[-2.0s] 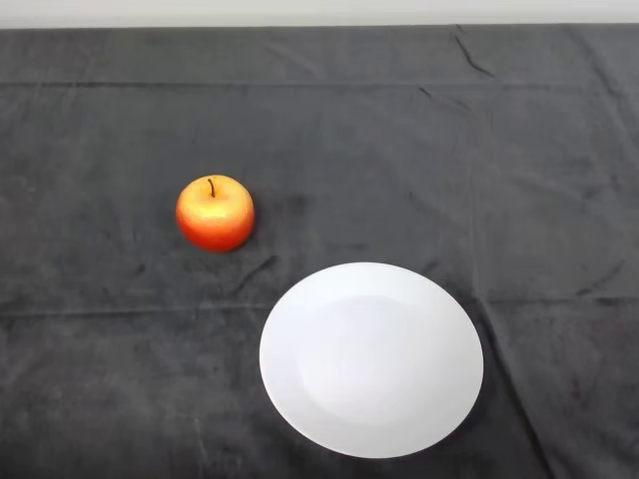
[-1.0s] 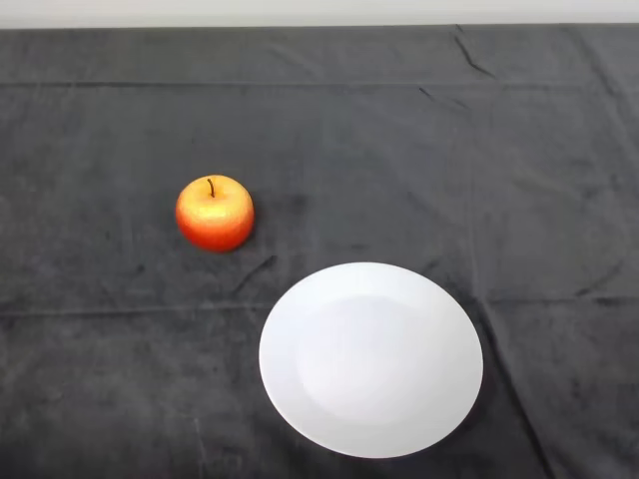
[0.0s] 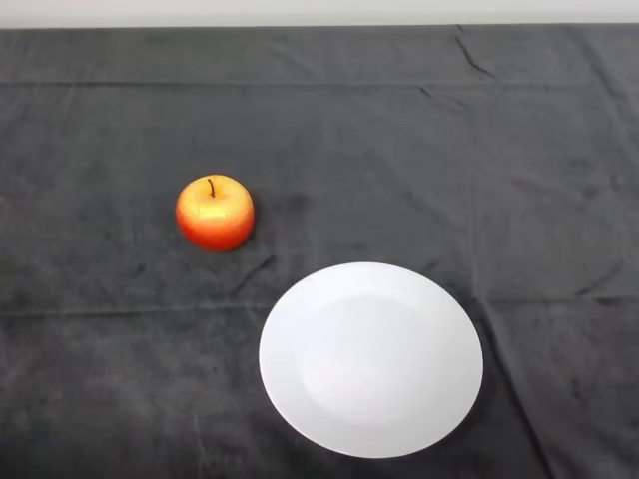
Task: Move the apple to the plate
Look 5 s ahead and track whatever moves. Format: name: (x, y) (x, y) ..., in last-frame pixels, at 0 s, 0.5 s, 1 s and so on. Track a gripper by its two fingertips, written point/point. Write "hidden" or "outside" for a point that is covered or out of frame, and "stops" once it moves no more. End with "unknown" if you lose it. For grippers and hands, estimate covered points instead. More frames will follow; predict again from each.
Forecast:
red and yellow apple: (215, 214) (215, 214) (215, 214) (215, 214) (215, 214) (215, 214) (215, 214) (215, 214) (215, 214) (231, 225) (239, 226)
black robot gripper: outside outside (32, 242)/(0, 135) (145, 249)/(0, 108) (208, 283)/(84, 116) (259, 278)/(155, 106) (280, 275)/(184, 111) (276, 282)/(175, 135) (275, 266)/(198, 145) (268, 246)/(240, 176) (274, 249)/(251, 177)

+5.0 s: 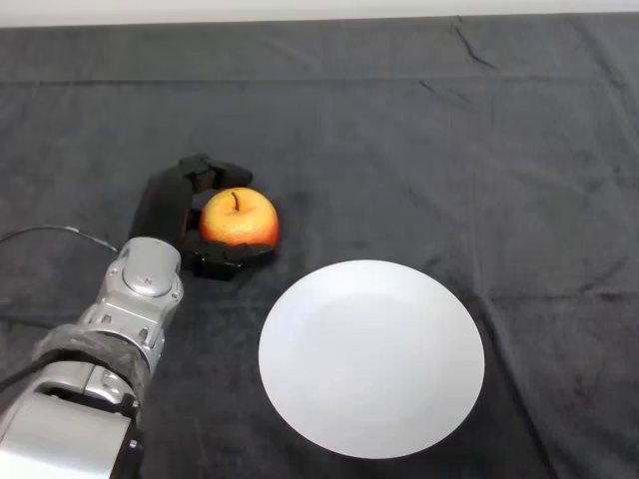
red and yellow apple: (239, 226) (263, 147) (312, 238) (349, 274) (380, 305) (387, 313) stops
black robot gripper: (274, 249)/(251, 177) (293, 187)/(288, 95) (329, 288)/(351, 194) (361, 323)/(394, 233) (388, 356)/(429, 268) (392, 365)/(437, 276) (349, 385)/(398, 201) (288, 310)/(321, 98) (204, 238)/(158, 0) (91, 138)/(10, 0) outside

